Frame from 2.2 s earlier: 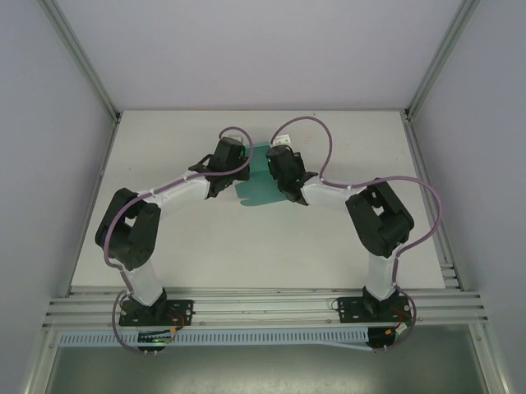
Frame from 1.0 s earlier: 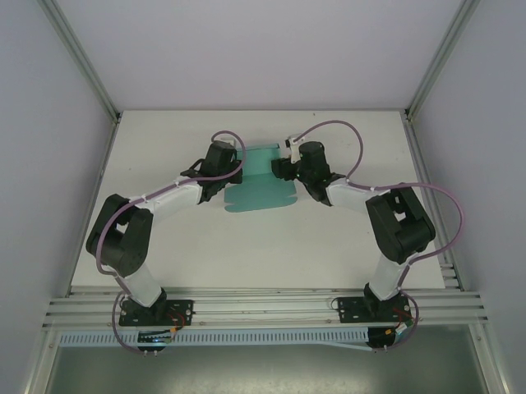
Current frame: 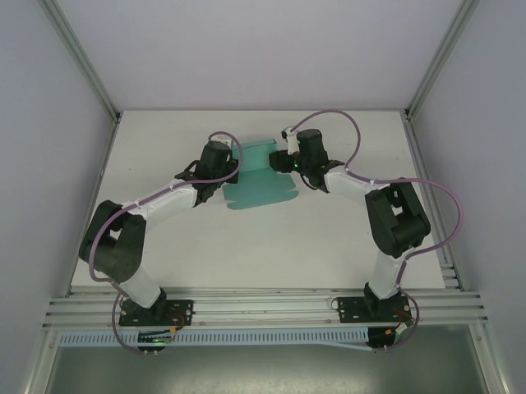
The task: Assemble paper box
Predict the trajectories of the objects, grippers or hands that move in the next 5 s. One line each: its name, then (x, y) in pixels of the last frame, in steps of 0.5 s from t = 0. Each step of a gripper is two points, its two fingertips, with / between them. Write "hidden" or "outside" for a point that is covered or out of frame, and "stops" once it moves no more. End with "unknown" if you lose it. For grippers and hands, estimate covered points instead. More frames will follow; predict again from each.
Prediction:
robot's left gripper: (230, 161)/(231, 161) (230, 160)/(231, 161) (231, 161)/(232, 162) (233, 163)/(234, 163) (232, 161)/(233, 161) (235, 155)/(236, 155) (239, 155)/(240, 155) (236, 159)/(237, 160) (231, 155)/(232, 155) stops
robot's right gripper: (271, 154)/(280, 151) (269, 156)/(278, 152) (270, 155)/(276, 153) (274, 155)/(275, 155) (277, 153)/(279, 152) (282, 145)/(284, 145) (287, 148)/(289, 148) (279, 156)/(292, 153) (276, 150)/(295, 145) (278, 151)/(297, 147) (279, 145)/(287, 144)

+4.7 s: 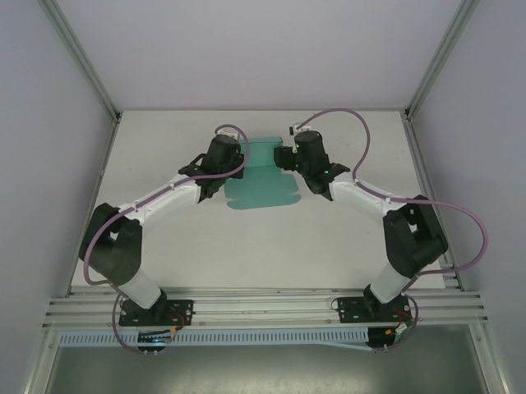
teal paper box: (261, 174) (264, 172) (264, 175) (264, 178) (266, 182) (270, 186) (273, 190) stops
robot's left gripper: (232, 155)/(233, 155) (234, 155)/(235, 155) (240, 153)/(241, 153) (239, 158)/(243, 158) (231, 158)/(257, 161) (229, 172)/(252, 173) (239, 176)/(249, 176) (225, 179)/(246, 177) (219, 185)/(229, 183) (247, 184)/(252, 185) (248, 174)/(254, 174)
robot's right gripper: (278, 147)/(295, 145) (279, 146)/(282, 146) (287, 150)/(288, 150) (288, 154)/(288, 153) (287, 156)/(287, 156) (289, 160)/(290, 159) (291, 166)/(291, 166) (290, 166)/(291, 166) (291, 166)/(291, 166) (290, 166)/(291, 166) (286, 169)/(287, 169)

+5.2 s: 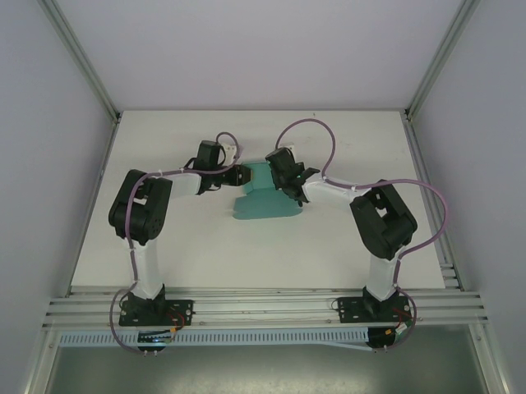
teal paper box: (266, 191) (264, 191) (264, 193) (264, 195) (264, 197) (263, 195) (262, 194) (260, 192) (257, 191) (254, 191) (253, 193)
robot's left gripper: (248, 172)/(252, 173) (249, 170)/(250, 170) (245, 179)/(252, 180) (243, 183)/(254, 184) (214, 177)/(238, 176) (225, 190)/(236, 189) (239, 180)/(244, 180) (240, 174)/(244, 175) (239, 176)/(241, 176) (236, 178)/(237, 178) (231, 181)/(236, 181)
robot's right gripper: (286, 169)/(286, 168) (287, 169)/(288, 169) (285, 170)/(286, 170) (284, 170)/(285, 170) (283, 172)/(284, 172) (282, 173)/(283, 173) (281, 172)/(282, 172) (282, 171)/(283, 170) (279, 171)/(280, 170) (276, 172)/(277, 172) (274, 172)/(275, 172)

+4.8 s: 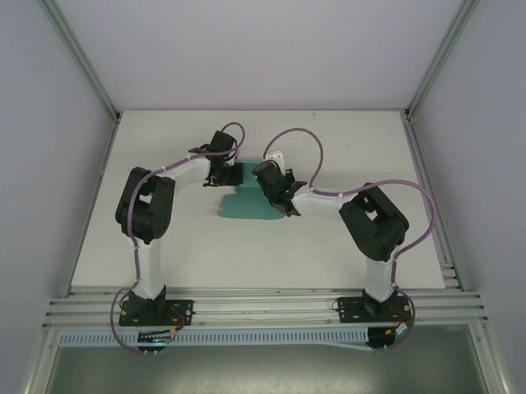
teal paper box: (253, 191) (252, 197) (251, 194) (249, 193) (248, 191) (246, 196) (246, 199) (249, 198) stops
robot's left gripper: (236, 178)/(239, 178) (230, 180)/(235, 179) (232, 175)/(233, 175) (231, 171)/(232, 171) (230, 173)/(232, 173) (227, 177)/(228, 177) (219, 185)/(223, 184) (218, 181)/(232, 179) (222, 174)/(237, 174) (225, 173)/(234, 172) (235, 172)/(240, 172)
robot's right gripper: (275, 172)/(276, 171) (274, 172)/(275, 172) (273, 171)/(273, 171) (272, 172)/(273, 172) (270, 170)/(270, 170) (269, 174)/(270, 174) (265, 179)/(266, 179) (270, 173)/(271, 173) (272, 171)/(273, 171) stops

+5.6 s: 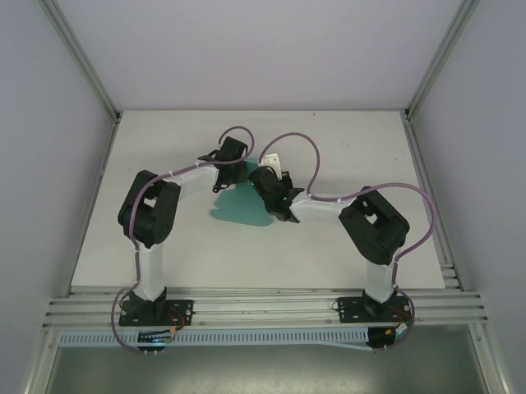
teal paper box: (248, 194) (249, 196) (253, 198) (254, 197) (259, 197) (274, 195) (288, 194) (284, 193) (278, 192) stops
robot's left gripper: (234, 172)/(235, 172) (228, 175)/(234, 175) (226, 171)/(240, 171) (233, 172)/(249, 173) (224, 165)/(250, 166) (213, 162)/(240, 163) (188, 170)/(214, 166) (183, 173)/(210, 168) (184, 173)/(210, 168) (193, 175)/(218, 171) (227, 161)/(243, 162)
robot's right gripper: (273, 172)/(274, 172) (273, 174)/(273, 174) (277, 174)/(278, 174) (277, 174)/(278, 174) (279, 171)/(280, 171) (278, 166)/(278, 165) (275, 164)/(275, 163) (259, 187)/(258, 185) (259, 181)/(254, 163) (260, 170)/(259, 152) (278, 155)/(299, 142)

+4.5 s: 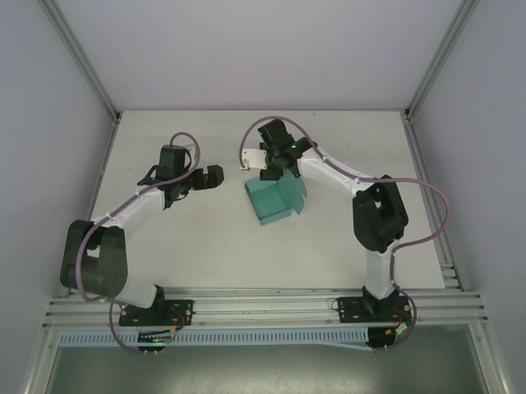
teal paper box: (277, 190) (277, 189) (272, 185) (268, 181) (265, 177) (261, 173) (260, 170) (259, 167) (257, 164) (253, 163) (250, 161)
robot's left gripper: (194, 175)/(219, 171) (227, 161)/(243, 162) (224, 166)/(243, 168) (212, 184)/(232, 186) (208, 187)/(230, 186) (205, 187)/(227, 184) (203, 187)/(226, 184) (208, 187)/(229, 184) (225, 184)/(236, 182) (235, 184)/(240, 182) (238, 179)/(245, 178)
robot's right gripper: (261, 170)/(260, 151) (278, 156)/(300, 143) (277, 162)/(277, 162) (262, 152)/(262, 149) (269, 150)/(286, 125) (278, 177)/(300, 174) (280, 182)/(290, 181) (287, 182)/(287, 182) (282, 172)/(282, 172) stops

